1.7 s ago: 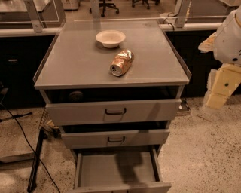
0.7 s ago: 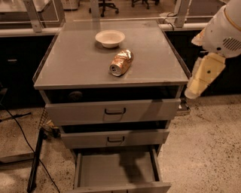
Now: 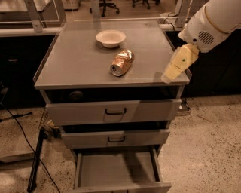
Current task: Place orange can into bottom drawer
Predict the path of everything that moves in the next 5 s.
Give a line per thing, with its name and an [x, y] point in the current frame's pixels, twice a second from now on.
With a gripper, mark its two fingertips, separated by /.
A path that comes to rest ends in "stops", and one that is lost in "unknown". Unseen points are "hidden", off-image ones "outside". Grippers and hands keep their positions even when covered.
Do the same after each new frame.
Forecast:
gripper with yellow fingers: [165, 81]/[178, 36] [155, 77]/[172, 37] [146, 73]/[166, 37] [138, 70]/[160, 37] [133, 70]/[153, 37] [128, 72]/[146, 36] [122, 73]/[139, 39] [117, 75]/[131, 42] [113, 77]/[125, 46] [112, 76]/[123, 50] [113, 74]/[122, 52]

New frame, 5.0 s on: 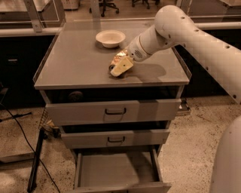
crushed orange can: [121, 62] [121, 61] [122, 61] [125, 61] [132, 61] [136, 71] [139, 87] [140, 109] [136, 129] [133, 142] [133, 149]
gripper with yellow fingers: [113, 74]/[122, 52] [113, 74]/[122, 52] [115, 74]/[123, 51] [119, 74]/[127, 50] [125, 77]/[133, 49] [130, 87]/[137, 57] [133, 104]/[139, 73] [131, 127]/[140, 94] [127, 148]/[137, 113] [125, 161]/[134, 127] [126, 166]/[134, 134]

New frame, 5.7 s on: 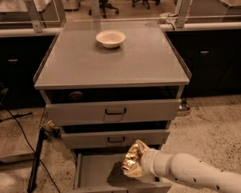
crushed orange can: [132, 157] [131, 165] [130, 168] [128, 168] [126, 168] [124, 168] [123, 166] [123, 164] [123, 163] stops
gripper with yellow fingers: [126, 174]/[133, 144] [125, 179]/[132, 152] [124, 182]/[131, 155] [123, 182]/[129, 156] [122, 181]/[127, 157] [120, 180]/[125, 157] [119, 178]/[124, 156] [119, 176]/[123, 155] [120, 174]/[123, 154] stops

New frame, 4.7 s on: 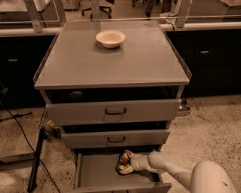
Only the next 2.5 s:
crushed orange can: [123, 162] [123, 162] [123, 163] [122, 163] [122, 163] [118, 164]
gripper with yellow fingers: [121, 172]/[123, 153] [121, 173]/[123, 153] [120, 173]/[123, 154] [120, 174]/[123, 154] [120, 174]/[123, 154] [120, 178]/[126, 151]

